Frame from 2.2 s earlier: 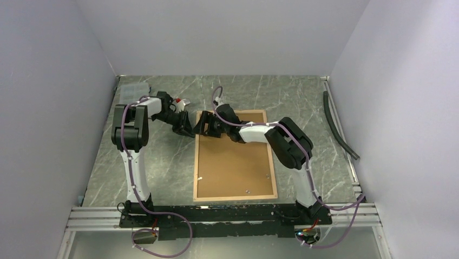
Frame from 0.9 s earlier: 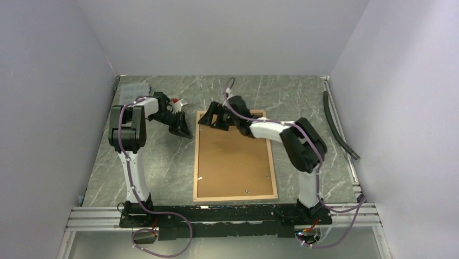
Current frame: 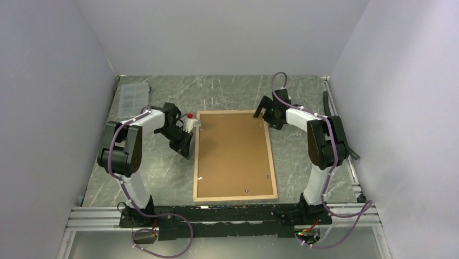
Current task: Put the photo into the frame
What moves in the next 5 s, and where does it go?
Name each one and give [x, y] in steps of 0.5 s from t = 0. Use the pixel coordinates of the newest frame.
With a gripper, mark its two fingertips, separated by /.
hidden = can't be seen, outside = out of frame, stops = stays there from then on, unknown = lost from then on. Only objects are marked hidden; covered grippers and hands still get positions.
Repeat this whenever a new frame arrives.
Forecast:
wooden picture frame with brown backing: [233, 154] [228, 150] [225, 147] stops
robot's left gripper: [188, 158]/[189, 158] [191, 167]/[191, 167] [199, 174]/[201, 175] [181, 123]/[184, 125] [179, 123]/[180, 123] [178, 129]/[178, 129] [174, 146]/[174, 146] [171, 146]/[172, 146] [177, 145]/[178, 145] stops
robot's right gripper: [254, 117]/[270, 125] [235, 102]/[249, 110] [214, 97]/[228, 103] [245, 103]/[261, 112] [256, 154]/[272, 166] [256, 157]/[271, 169] [262, 137]/[276, 149] [257, 119]/[273, 128] [206, 135]/[221, 140] [183, 139]/[196, 144] [176, 142]/[189, 146]

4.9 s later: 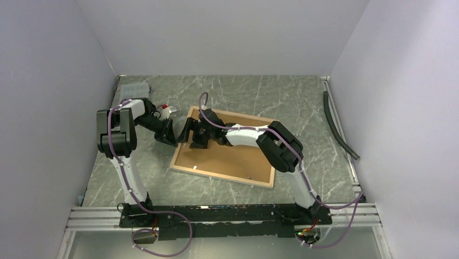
robot's left gripper: [178, 145]/[178, 145] [178, 145]/[178, 145] [178, 146]/[178, 146] [178, 146]/[178, 146] [178, 146]/[178, 146] [170, 143]/[171, 143] [173, 155]/[174, 155] [180, 164]/[180, 164] [193, 181]/[194, 182] [181, 136]/[182, 137] [175, 121]/[177, 122]
robot's right gripper: [177, 142]/[189, 147] [175, 140]/[186, 145] [173, 141]/[184, 145] [172, 141]/[183, 145] [172, 142]/[182, 145] [202, 113]/[216, 119] [274, 127]/[289, 139] [264, 120]/[277, 131] [252, 99]/[266, 109] [261, 105]/[277, 115] [249, 152]/[264, 162]

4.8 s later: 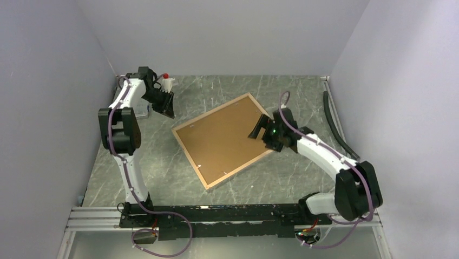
robot's left gripper: [173, 117]/[175, 117] [179, 125]/[181, 125] [178, 148]/[179, 148] [173, 141]/[175, 141] [179, 147]/[181, 147] stops
robot's right gripper: [250, 136]/[266, 145] [246, 152]/[261, 163] [252, 138]/[267, 148] [249, 125]/[264, 134] [206, 140]/[220, 144] [186, 144]/[199, 149] [182, 146]/[193, 151] [181, 145]/[191, 149] [179, 144]/[189, 147] [179, 143]/[188, 147] [184, 141]/[195, 145]

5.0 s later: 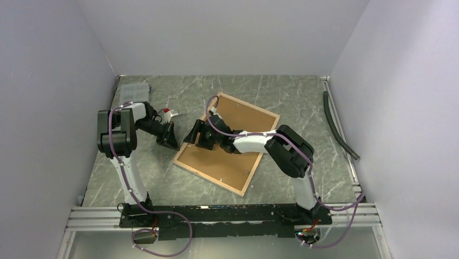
robot's left gripper: [180, 149]/[180, 149] [180, 150]/[180, 150] [181, 151]/[181, 151] [181, 151]/[181, 151] [175, 145]/[176, 145] [179, 154]/[179, 154] [188, 169]/[188, 169] [190, 168]/[190, 168] [181, 133]/[184, 132] [188, 133]/[190, 132] [189, 132]/[192, 130]
robot's right gripper: [184, 141]/[195, 145] [183, 142]/[194, 147] [182, 141]/[193, 146] [182, 139]/[194, 144] [229, 120]/[244, 130] [266, 136]/[279, 149] [256, 125]/[269, 137] [254, 112]/[267, 123] [227, 106]/[242, 113] [204, 112]/[216, 117] [196, 112]/[207, 117]

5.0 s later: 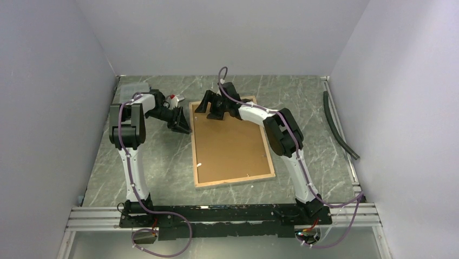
robot's left gripper: [189, 132]/[192, 131] [192, 130]/[193, 130] [193, 131]/[193, 131] [193, 131]/[193, 131] [193, 131]/[193, 131] [193, 132]/[193, 132] [190, 136]/[190, 136] [193, 157]/[193, 157] [196, 166]/[196, 166] [213, 180]/[213, 180] [210, 165]/[212, 166]
robot's right gripper: [196, 112]/[207, 117] [193, 110]/[204, 115] [189, 114]/[199, 119] [188, 114]/[198, 119] [187, 114]/[197, 119] [185, 114]/[195, 118] [195, 104]/[208, 110] [257, 92]/[270, 103] [249, 99]/[262, 109] [220, 93]/[234, 100] [232, 89]/[247, 96]

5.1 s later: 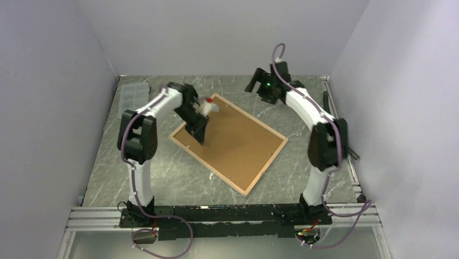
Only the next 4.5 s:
robot's left gripper: [202, 143]/[203, 144] [178, 120]/[180, 120] [182, 133]/[182, 133] [178, 158]/[179, 158] [176, 143]/[178, 142] [181, 147]/[182, 147] stops
robot's right gripper: [245, 91]/[261, 100] [262, 155]/[278, 166] [262, 153]/[277, 165] [265, 131]/[280, 142] [244, 120]/[259, 128] [199, 146]/[213, 152] [183, 145]/[196, 151] [179, 142]/[191, 148] [177, 141]/[189, 147] [175, 141]/[186, 147]

